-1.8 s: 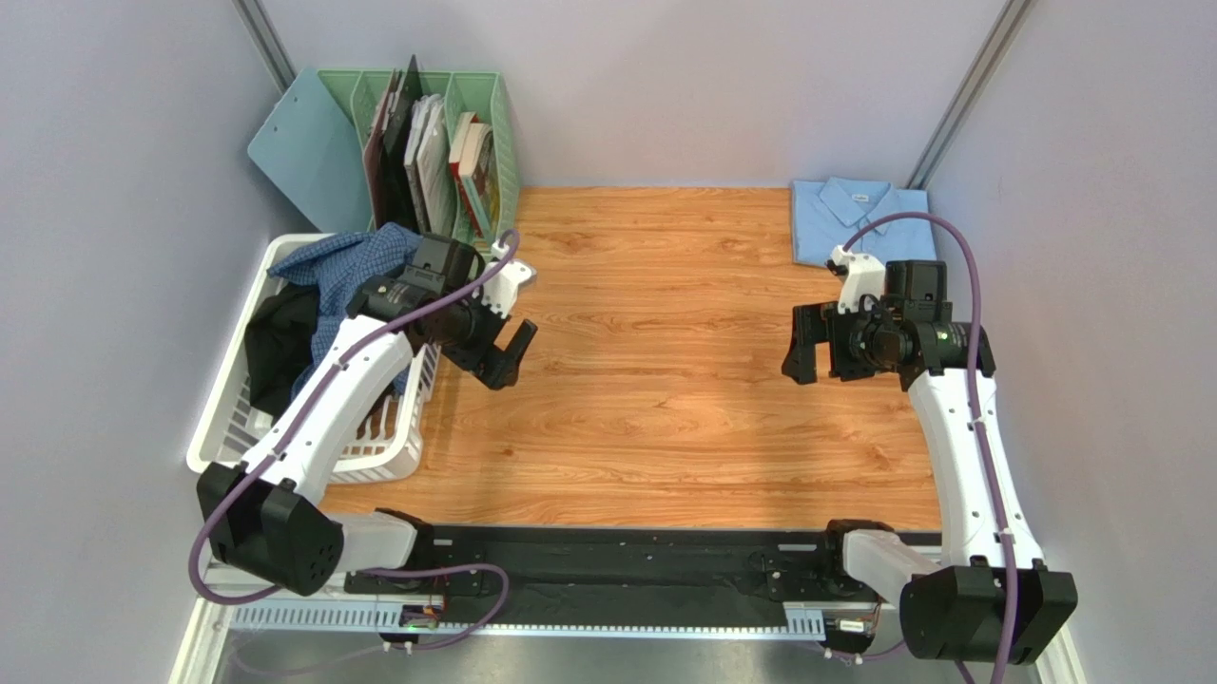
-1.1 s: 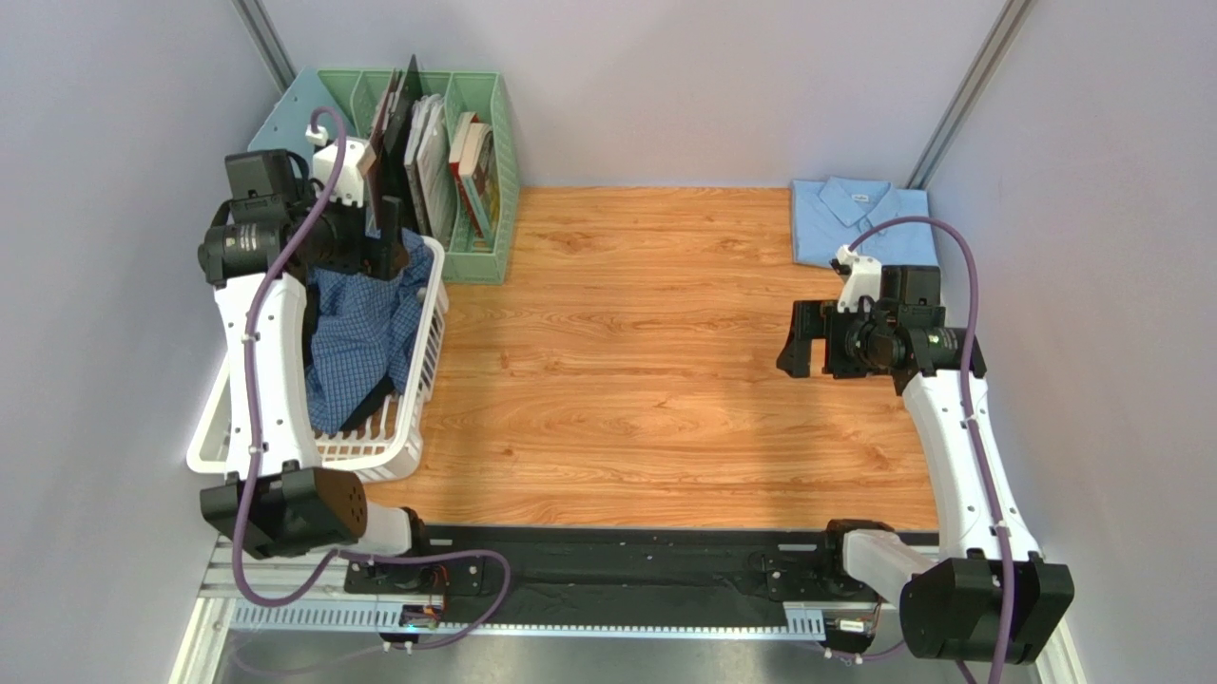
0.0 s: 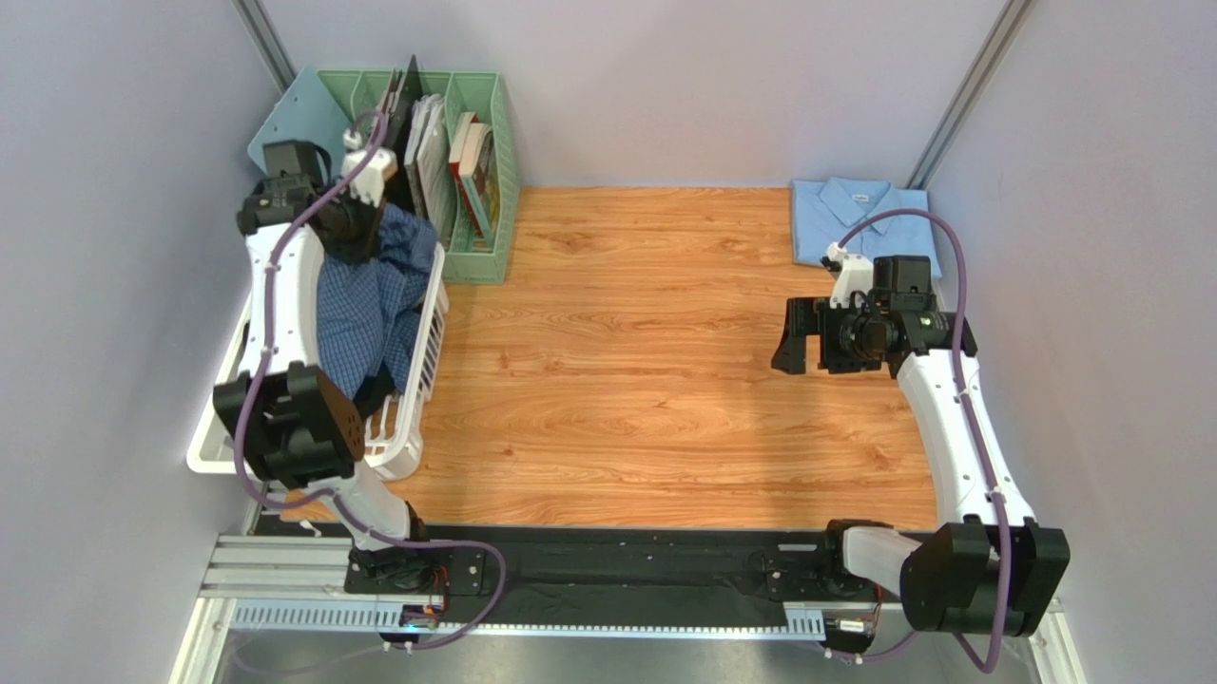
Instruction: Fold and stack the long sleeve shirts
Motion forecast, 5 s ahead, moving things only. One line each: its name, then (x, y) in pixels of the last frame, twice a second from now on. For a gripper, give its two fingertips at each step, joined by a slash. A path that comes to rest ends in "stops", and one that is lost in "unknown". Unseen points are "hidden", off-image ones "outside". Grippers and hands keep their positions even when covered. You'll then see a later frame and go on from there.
dark blue checked shirt: (363, 300) (358, 163) (515, 161) (643, 177) (618, 287) (595, 386) (591, 401) (631, 376) (663, 359) (679, 350) (685, 337)
robot's left gripper: (378, 250)/(378, 250) (335, 15)/(335, 15) outside outside (654, 176)/(654, 177) (506, 308)/(530, 343) (489, 383)/(505, 412) (499, 322)/(499, 322) (546, 423)/(545, 466) (572, 440)/(567, 458) (508, 324)/(508, 324)
robot's right gripper: (773, 364)/(824, 362) (774, 361)/(824, 358) (774, 360)/(825, 356) (776, 359)/(828, 356) (790, 361)/(844, 354) (726, 384)/(768, 367) (688, 419)/(709, 404) (751, 304)/(751, 304) (770, 269)/(770, 269) (774, 262)/(774, 262) (824, 196)/(824, 196)

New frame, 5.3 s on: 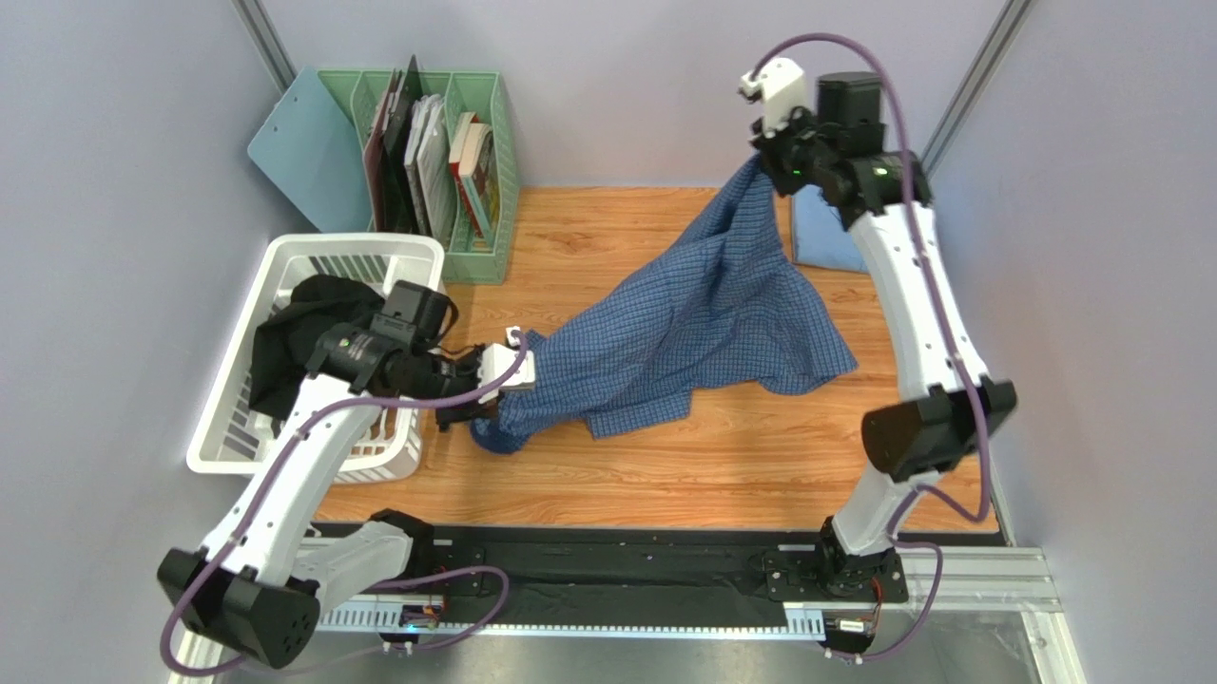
dark blue checked shirt: (685, 329) (652, 344) (643, 344) (643, 345) (645, 367) (652, 386) (649, 396) (645, 420) stops
robot's left gripper: (499, 415)/(499, 415) (521, 450)/(521, 450) (508, 351)/(508, 351) (493, 359)/(493, 359) (572, 442)/(566, 473) (584, 323)/(593, 342) (558, 447)/(558, 447) (525, 342)/(543, 368) (532, 347)/(550, 372) (532, 350)/(549, 374) (519, 333)/(540, 355)
robot's right gripper: (764, 166)/(764, 166) (723, 294)/(759, 271) (646, 409)/(662, 389) (668, 444)/(672, 436) (788, 404)/(799, 393) (731, 380)/(749, 371) (754, 414)/(768, 406) (768, 280)/(804, 270) (797, 297)/(814, 295) (780, 309)/(787, 308) (779, 182)/(779, 182)

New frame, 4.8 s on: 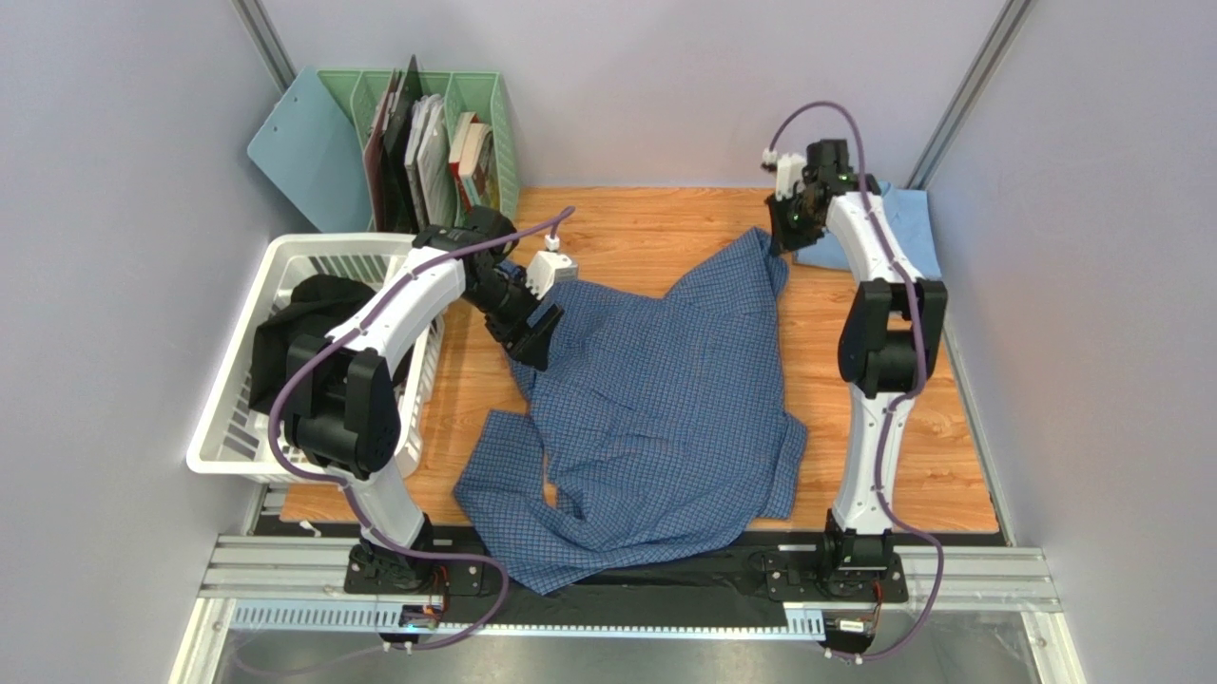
dark blue checked shirt: (645, 414) (643, 407) (633, 431) (633, 432) (633, 436) (629, 433) (629, 433) (644, 431) (648, 435) (652, 440) (673, 460)
robot's left gripper: (527, 344)/(546, 367) (505, 322)/(528, 345) (513, 310)/(535, 331) (537, 311)/(553, 327) (523, 389)/(528, 395) (501, 290)/(521, 309) (507, 287)/(532, 309) (505, 268)/(525, 289) (561, 269)/(571, 294) (561, 364)/(563, 371) (569, 398)/(579, 418)
robot's right gripper: (778, 252)/(778, 252) (737, 294)/(737, 294) (762, 407)/(762, 407) (740, 400)/(757, 385) (759, 415)/(774, 410) (764, 376)/(778, 373) (753, 384)/(768, 385) (781, 384)/(781, 384) (789, 388)/(789, 388) (799, 362)/(799, 362) (784, 360)/(784, 360)

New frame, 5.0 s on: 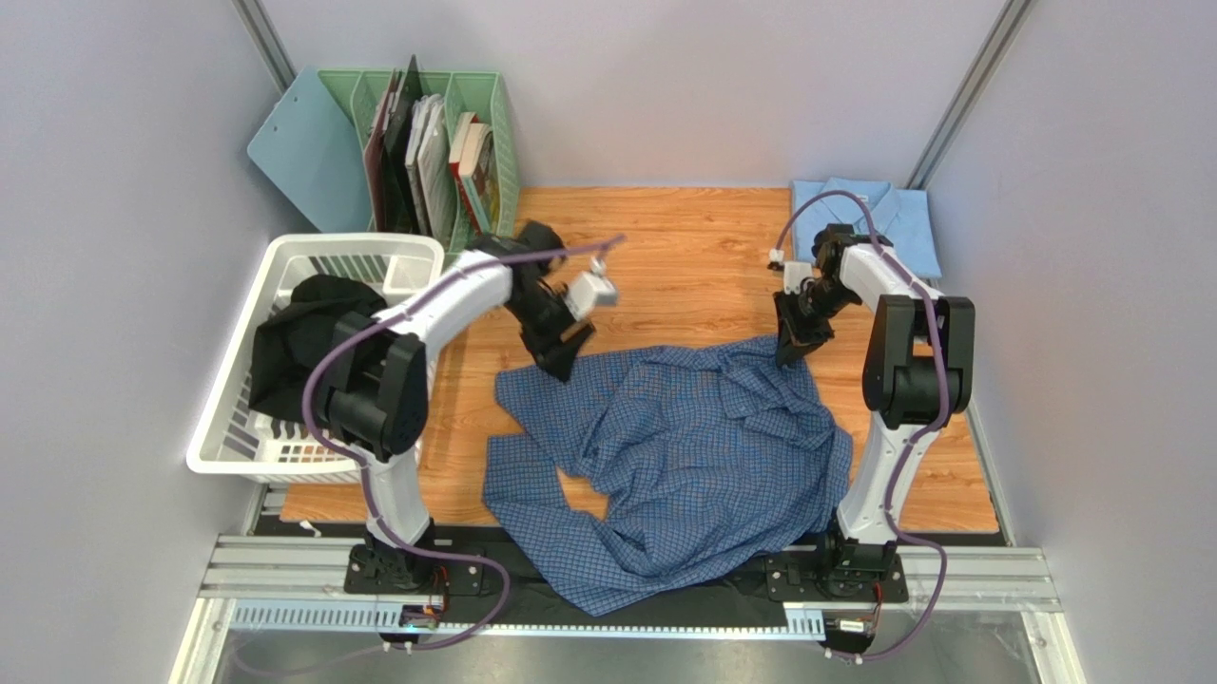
dark blue checked shirt: (675, 462) (675, 462) (675, 462) (675, 462) (680, 410) (676, 394) (675, 393) (694, 300) (737, 266) (719, 344) (681, 388)
robot's left gripper: (559, 364)/(569, 383) (515, 368)/(525, 387) (506, 370)/(511, 382) (510, 380)/(510, 380) (479, 253)/(479, 253) (484, 242)/(484, 242) (486, 268)/(486, 268) (450, 139)/(450, 139) (313, 145)/(313, 145) (281, 68)/(281, 68) (504, 210)/(504, 210)
robot's right gripper: (781, 363)/(781, 363) (781, 362)/(781, 362) (781, 363)/(781, 363) (783, 361)/(783, 361) (831, 283)/(831, 283) (815, 284)/(815, 284) (801, 299)/(801, 299) (909, 144)/(909, 144) (1076, 180)/(1076, 180) (1142, 129)/(1142, 129) (845, 202)/(845, 201)

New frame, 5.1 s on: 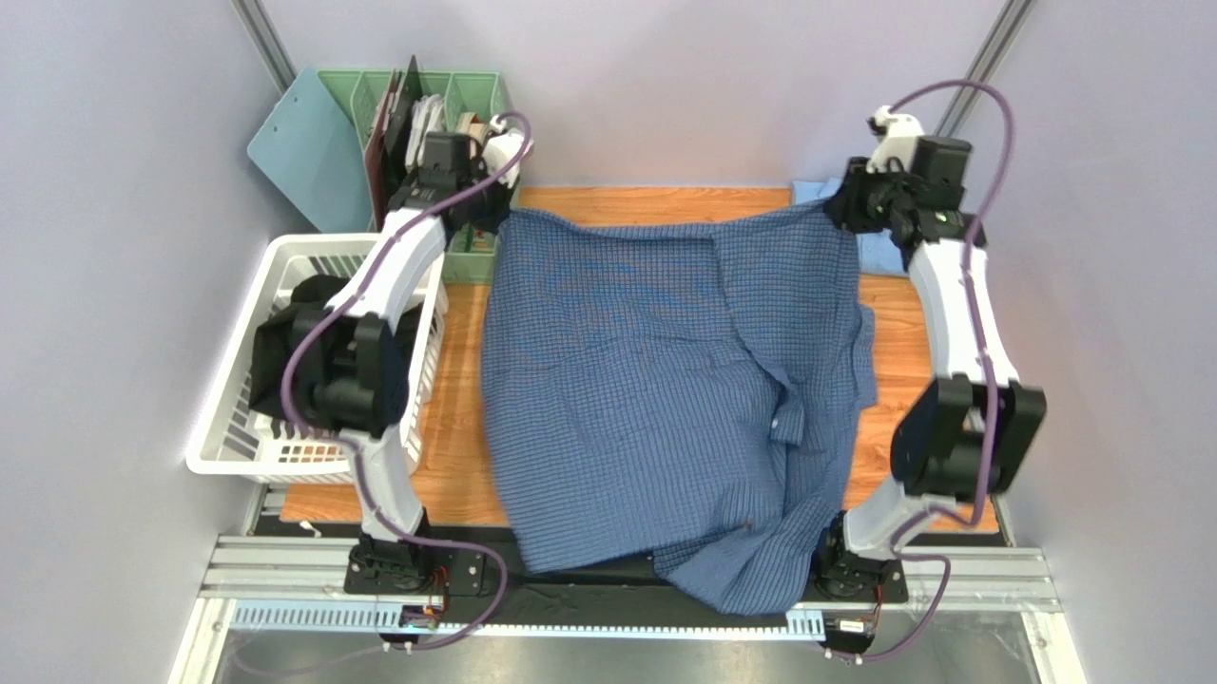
robot's left gripper: (505, 210)/(508, 211) (492, 258)/(517, 282) (509, 388)/(522, 410) (478, 355)/(487, 370) (513, 406)/(517, 425) (484, 424)/(488, 446) (517, 307)/(532, 335) (494, 302)/(519, 324) (488, 208)/(518, 231) (515, 165)/(537, 190) (535, 194)/(544, 220)
robot's right gripper: (827, 207)/(837, 207) (841, 286)/(884, 281) (809, 407)/(842, 403) (813, 418)/(839, 416) (824, 426)/(847, 422) (830, 444)/(853, 437) (791, 405)/(823, 396) (778, 417)/(787, 415) (801, 226)/(801, 226) (787, 114)/(787, 114) (769, 144)/(769, 144)

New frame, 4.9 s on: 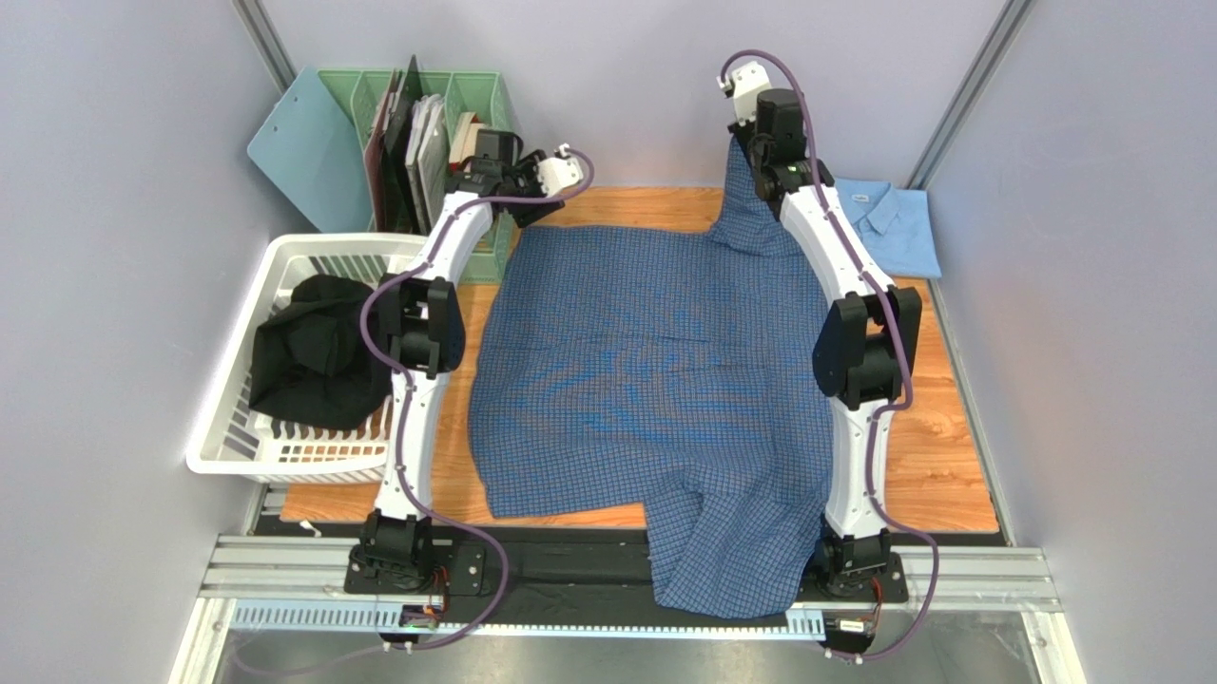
dark blue checked shirt: (673, 384) (673, 384) (673, 384) (673, 384) (673, 384) (673, 386) (671, 398) (668, 427) stops
robot's left gripper: (533, 186)/(544, 213) (532, 209)/(535, 237) (537, 246)/(536, 251) (545, 246)/(545, 268) (535, 271)/(535, 271) (533, 247)/(533, 247) (512, 290)/(512, 290) (503, 331)/(507, 372) (510, 358)/(512, 383) (505, 371)/(505, 371) (506, 348)/(506, 376)
robot's right gripper: (771, 140)/(771, 140) (771, 137)/(771, 137) (770, 141)/(770, 141) (773, 147)/(773, 147) (771, 149)/(771, 149) (786, 143)/(786, 143) (825, 221)/(825, 221) (804, 383)/(804, 383) (799, 377)/(799, 377) (800, 349)/(800, 349) (792, 358)/(792, 358)

